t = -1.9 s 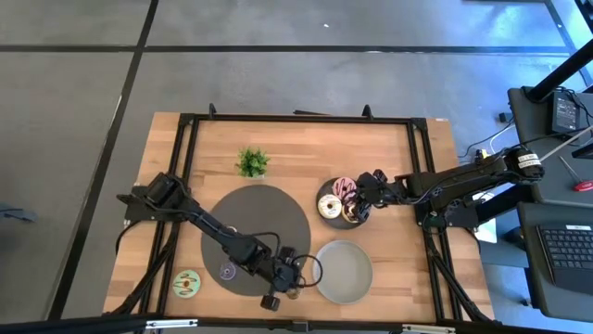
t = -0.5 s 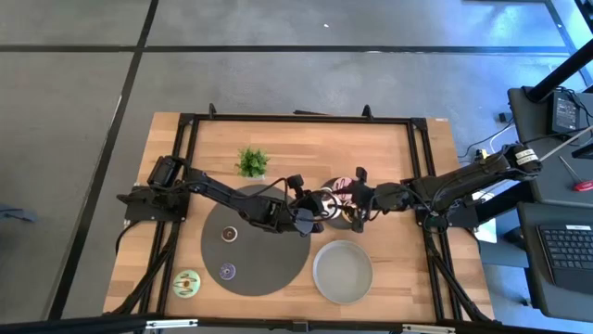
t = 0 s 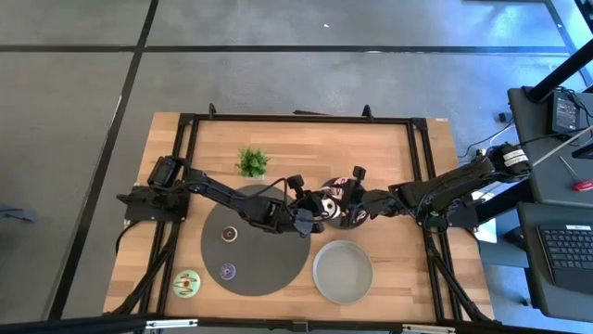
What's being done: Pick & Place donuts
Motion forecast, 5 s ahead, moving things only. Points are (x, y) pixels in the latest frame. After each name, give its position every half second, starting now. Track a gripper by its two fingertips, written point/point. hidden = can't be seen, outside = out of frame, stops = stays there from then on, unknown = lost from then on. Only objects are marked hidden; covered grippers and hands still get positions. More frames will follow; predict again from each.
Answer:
small brown drizzled donut: (327, 197) (327, 197) (330, 200) (336, 214) (342, 255) (344, 261) (344, 266) (343, 267) (343, 267) (342, 262) (342, 262)
robot's left gripper: (324, 192)/(324, 192) (324, 192)/(324, 192) (324, 192)/(325, 195) (306, 211)/(308, 219) (302, 231)/(303, 239) (302, 235)/(302, 243) (302, 234)/(302, 242) (302, 234)/(302, 242) (290, 229)/(291, 237) (253, 218)/(256, 225) (226, 220)/(234, 228)
robot's right gripper: (327, 195)/(329, 186) (327, 191)/(328, 188) (327, 191)/(328, 189) (335, 222)/(335, 221) (346, 253)/(345, 252) (345, 258)/(345, 256) (344, 264)/(344, 262) (344, 264)/(344, 262) (345, 266)/(345, 258) (347, 262)/(347, 254) (348, 261)/(347, 253)

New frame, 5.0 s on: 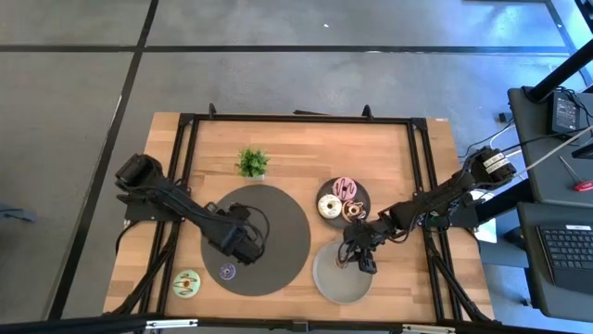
small chocolate donut: hidden hidden hidden hidden hidden hidden (301, 212) (305, 203) stops
robot's left gripper: (226, 220)/(234, 228) (221, 227)/(231, 233) (218, 230)/(228, 235) (220, 230)/(227, 234) (224, 232)/(226, 232) (240, 223)/(241, 224) (292, 216)/(292, 216) (303, 200)/(303, 200) stops
robot's right gripper: (348, 261)/(347, 253) (348, 260)/(347, 252) (347, 259)/(346, 251) (347, 259)/(346, 251) (347, 259)/(346, 251) (334, 253)/(332, 244) (311, 239)/(310, 229) (309, 212)/(311, 202) (310, 206)/(313, 196) (309, 201)/(313, 193) (311, 198)/(311, 196)

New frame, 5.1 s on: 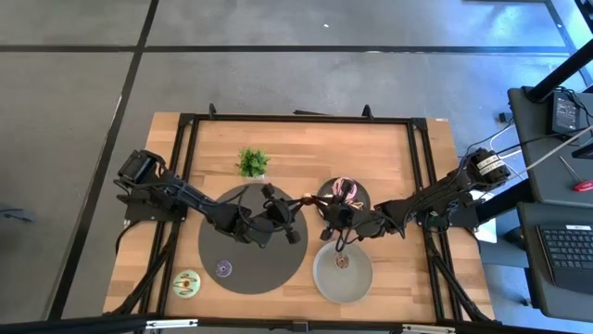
small chocolate donut: (308, 199) (308, 198) (327, 244) (351, 278) stops
robot's left gripper: (305, 200)/(305, 201) (297, 198)/(302, 205) (293, 199)/(298, 206) (295, 200)/(300, 207) (299, 203)/(303, 211) (299, 205)/(303, 213) (300, 205)/(303, 213) (300, 206)/(304, 214) (300, 206)/(304, 214) (300, 206)/(304, 214) (299, 219)/(301, 227)
robot's right gripper: (311, 197)/(311, 196) (312, 196)/(312, 195) (332, 246)/(332, 245) (351, 272)/(351, 271) (351, 275)/(351, 274) (351, 276)/(351, 273) (352, 276)/(352, 270) (353, 278)/(353, 272) (353, 277)/(353, 271) (353, 279)/(353, 269) (353, 277)/(352, 264)

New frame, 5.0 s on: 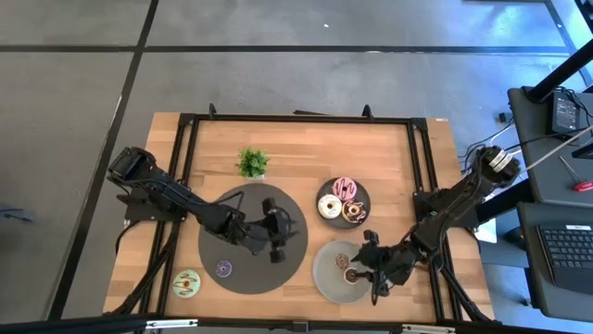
small purple donut: (223, 269) (223, 269) (223, 269) hidden hidden hidden hidden hidden (299, 253) (300, 248) (299, 238)
robot's left gripper: (298, 223)/(300, 231) (259, 247)/(258, 255) (230, 259)/(229, 267) (228, 260)/(227, 268) (228, 260)/(228, 268) (228, 261)/(228, 268) (228, 264)/(228, 265) (269, 254)/(269, 254) (308, 250)/(308, 250) (298, 236)/(298, 236) (300, 233)/(300, 233)
robot's right gripper: (353, 275)/(351, 262) (343, 253)/(342, 240) (338, 243)/(337, 230) (338, 242)/(337, 230) (338, 242)/(337, 230) (338, 242)/(337, 229) (338, 242)/(337, 229) (338, 241)/(337, 229) (339, 245)/(338, 233) (333, 247)/(331, 234) (327, 248)/(325, 235)

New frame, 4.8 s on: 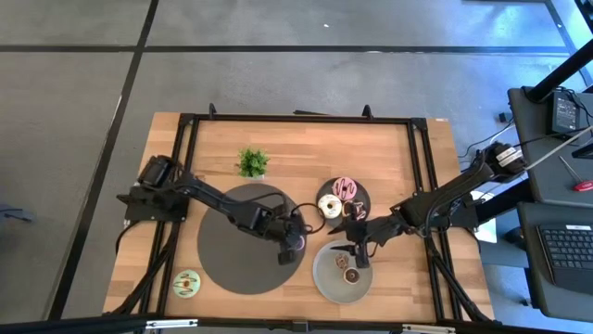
small purple donut: (297, 242) (302, 232) (308, 230) (311, 224) (311, 224) (311, 224) (311, 225) (310, 225) (309, 225) (321, 247) (334, 270)
robot's left gripper: (299, 238)/(299, 238) (301, 229)/(301, 230) (309, 225)/(309, 227) (308, 224)/(309, 226) (293, 213)/(295, 217) (287, 224)/(289, 228) stops
robot's right gripper: (331, 248)/(329, 235) (320, 244)/(319, 232) (314, 234)/(314, 222) (316, 234)/(316, 222) (317, 226)/(318, 215) (314, 223)/(314, 211) (313, 224)/(313, 215) (314, 220)/(313, 217) (309, 219)/(309, 219) (325, 236)/(325, 236) (333, 265)/(333, 265)

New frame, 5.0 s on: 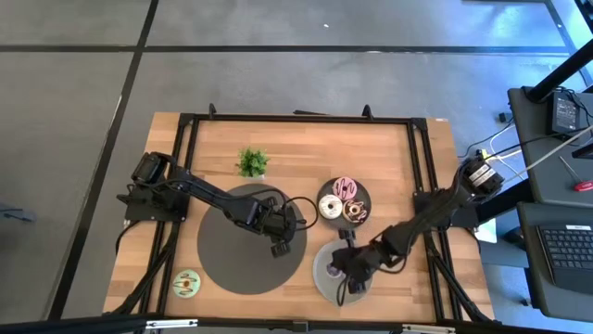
robot's left gripper: (286, 227)/(288, 232) (288, 227)/(290, 232) (289, 227)/(290, 232) (289, 227)/(290, 232) (268, 235)/(270, 239) (213, 244)/(216, 248) (209, 248)/(213, 254) (206, 251)/(212, 262) (196, 271)/(200, 283) (190, 276)/(191, 286) (190, 274)/(188, 283)
robot's right gripper: (333, 265)/(333, 265) (333, 273)/(333, 273) (335, 274)/(335, 274) (335, 276)/(334, 270) (346, 263)/(344, 255) (336, 246)/(334, 240) (334, 244)/(333, 238) stops

